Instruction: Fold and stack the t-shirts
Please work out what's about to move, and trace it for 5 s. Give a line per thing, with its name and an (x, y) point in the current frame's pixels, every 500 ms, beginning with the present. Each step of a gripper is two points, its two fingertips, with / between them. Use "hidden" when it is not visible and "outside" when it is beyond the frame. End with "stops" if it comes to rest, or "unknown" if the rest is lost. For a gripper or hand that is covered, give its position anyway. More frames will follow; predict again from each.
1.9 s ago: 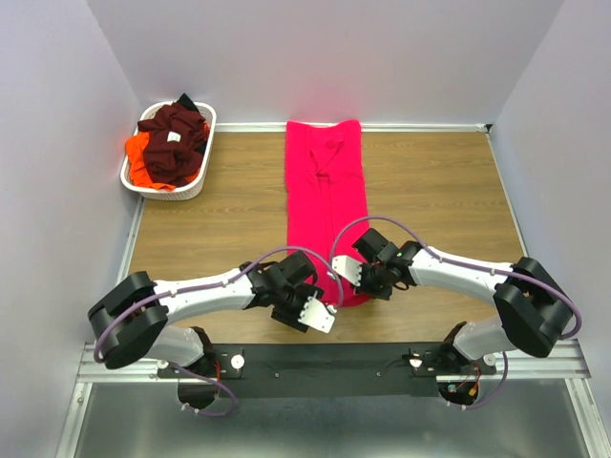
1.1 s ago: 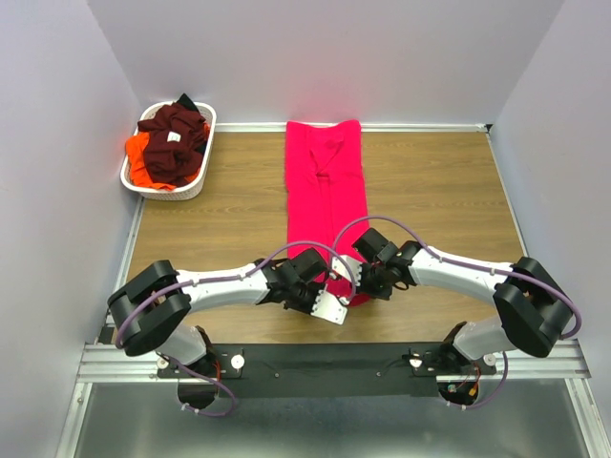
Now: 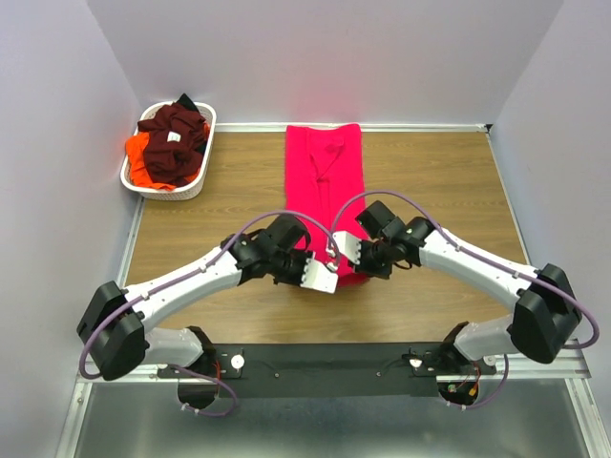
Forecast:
pink t-shirt: (326, 203) (324, 194) (324, 188) (324, 185) (324, 185) (324, 185) (324, 185) (329, 181) stops
robot's left gripper: (304, 274)/(304, 274) (300, 227)/(300, 227) (297, 194)/(297, 194) (298, 189)/(298, 189) (299, 184)/(299, 187) (288, 148)/(290, 164) (302, 182)/(306, 187) (291, 184)/(296, 185) (313, 195)/(316, 199) (311, 232)/(314, 232) (326, 234)/(328, 236)
robot's right gripper: (368, 274)/(368, 274) (368, 231)/(368, 231) (361, 203)/(361, 203) (360, 196)/(360, 196) (360, 197)/(362, 188) (363, 182)/(370, 169) (342, 183)/(344, 182) (352, 186)/(354, 187) (354, 190)/(357, 191) (354, 223)/(356, 225) (351, 215)/(353, 217)

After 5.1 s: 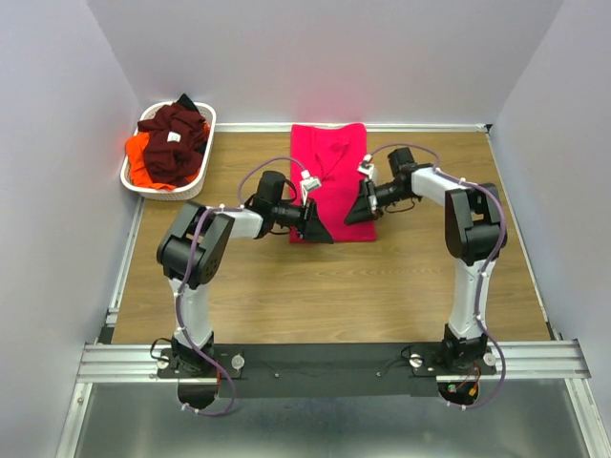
pink t-shirt: (331, 183) (331, 184) (338, 185) (338, 185) (338, 185) (338, 185) (338, 183) (336, 179) (344, 218) (349, 238) (349, 247)
robot's left gripper: (332, 237)/(334, 239) (315, 238)/(317, 238) (300, 240)/(302, 241) (294, 198)/(296, 207) (311, 230)/(309, 239) (310, 239)/(307, 249) (309, 239)/(309, 239) (311, 216)/(311, 216) (318, 271)/(318, 271) (319, 281)/(319, 281) (318, 213)/(318, 213)
robot's right gripper: (344, 222)/(346, 224) (344, 242)/(345, 244) (357, 229)/(359, 232) (384, 224)/(387, 221) (375, 240)/(377, 235) (374, 242)/(376, 237) (375, 236)/(375, 236) (378, 215)/(378, 215) (387, 249)/(387, 249) (393, 265)/(393, 265) (389, 213)/(389, 213)

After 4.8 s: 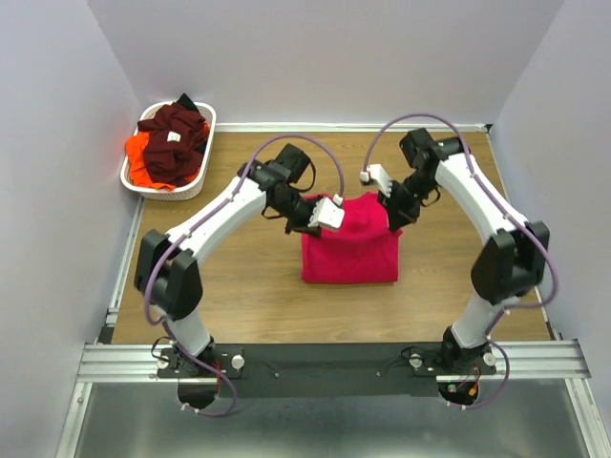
pink t-shirt: (350, 240) (348, 256) (345, 272) (344, 282) stops
robot's left gripper: (320, 236)/(320, 236) (312, 206)/(312, 206) (310, 237)/(310, 237) (317, 232)/(315, 243) (345, 246)/(343, 259) (345, 256)/(344, 268) (347, 251)/(346, 264) (345, 257)/(345, 262) (347, 259)/(347, 259) (347, 261)/(347, 261) (350, 245)/(350, 245)
robot's right gripper: (391, 229)/(391, 229) (378, 211)/(378, 211) (377, 242)/(377, 242) (368, 232)/(370, 230) (353, 218)/(354, 218) (352, 229)/(353, 230) (353, 236)/(353, 236) (353, 235)/(353, 236) (348, 231)/(348, 231) (333, 248)/(334, 249) (334, 254)/(335, 255)

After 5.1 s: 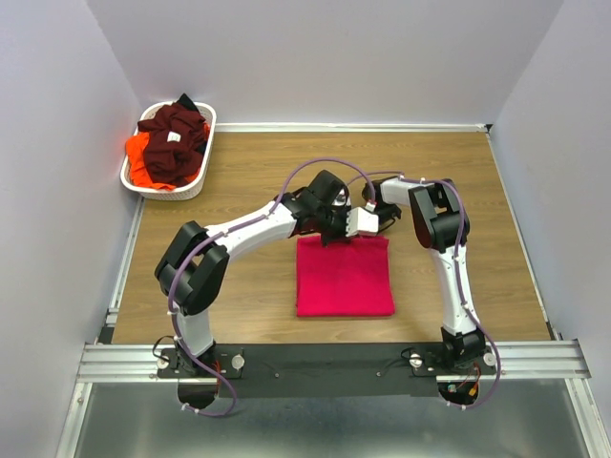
pink t-shirt: (344, 277) (344, 270) (344, 272) (344, 272) (344, 272) (344, 272) (344, 272) (344, 272) (343, 271) (340, 268) (337, 263)
robot's left gripper: (350, 241)/(350, 241) (352, 231)/(352, 231) (351, 236)/(351, 236) (350, 244)/(350, 244) (347, 216)/(347, 227) (307, 214)/(311, 223) (308, 222)/(314, 229) (305, 227)/(311, 232) (305, 234)/(307, 235) (299, 230)/(299, 230) (293, 224)/(293, 224)
robot's right gripper: (334, 255)/(335, 256) (335, 256)/(335, 257) (334, 244)/(336, 246) (330, 227)/(334, 227) (339, 199)/(349, 201) (378, 206)/(385, 210) (377, 228)/(383, 231) (378, 234)/(385, 236) (378, 234)/(382, 235) (381, 229)/(381, 229) (381, 228)/(381, 228)

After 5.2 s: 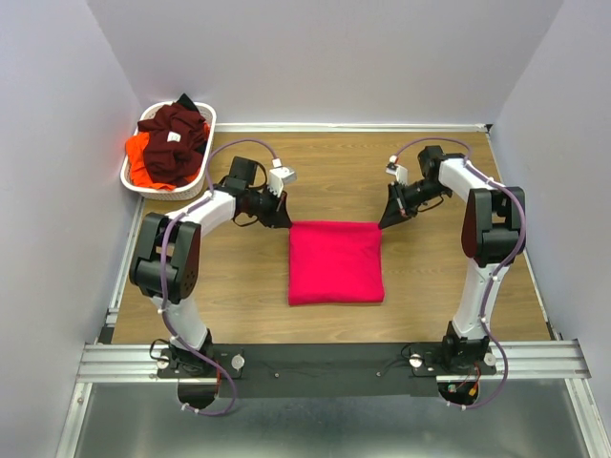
pink t-shirt: (335, 263) (329, 259) (328, 244) (328, 244) (329, 240) (330, 233) (331, 224) (335, 214) (341, 211) (351, 208) (352, 207)
robot's left gripper: (291, 224)/(291, 224) (283, 226)/(283, 226) (280, 206)/(284, 209) (297, 215)/(306, 223) (304, 224)/(311, 227) (316, 231)/(322, 240) (307, 226)/(314, 230) (320, 238)/(325, 244) (305, 244)/(306, 246) (307, 223)/(310, 227) (342, 174)/(345, 177)
robot's right gripper: (380, 227)/(380, 227) (375, 223)/(375, 223) (370, 205)/(377, 207) (349, 194)/(361, 199) (349, 214)/(359, 225) (335, 231)/(343, 240) (347, 214)/(354, 227) (332, 234)/(339, 247) (351, 231)/(352, 247) (361, 234)/(368, 240) (371, 188)/(376, 196)

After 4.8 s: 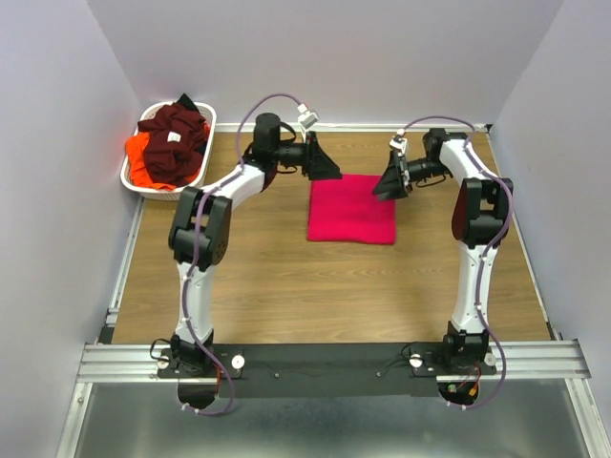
pink t-shirt: (352, 207) (352, 207) (352, 207) (352, 207) (352, 207) (352, 207) (352, 207) (367, 201) (442, 197) (464, 197) (467, 198)
robot's left gripper: (339, 167)/(341, 173) (333, 184)/(337, 184) (317, 177)/(324, 175) (239, 106)/(269, 117) (202, 142)/(237, 153) (187, 141)/(223, 151) (183, 148)/(219, 158) (183, 140)/(218, 151) (191, 147)/(224, 158) (197, 152)/(229, 161) (197, 153)/(230, 162)
robot's right gripper: (371, 193)/(376, 200) (370, 179)/(374, 186) (382, 167)/(389, 176) (403, 156)/(420, 159) (375, 208)/(401, 203) (350, 215)/(375, 206) (344, 221)/(369, 215) (351, 218)/(377, 211) (438, 214)/(463, 208) (463, 215)/(487, 204) (466, 206)/(496, 203)

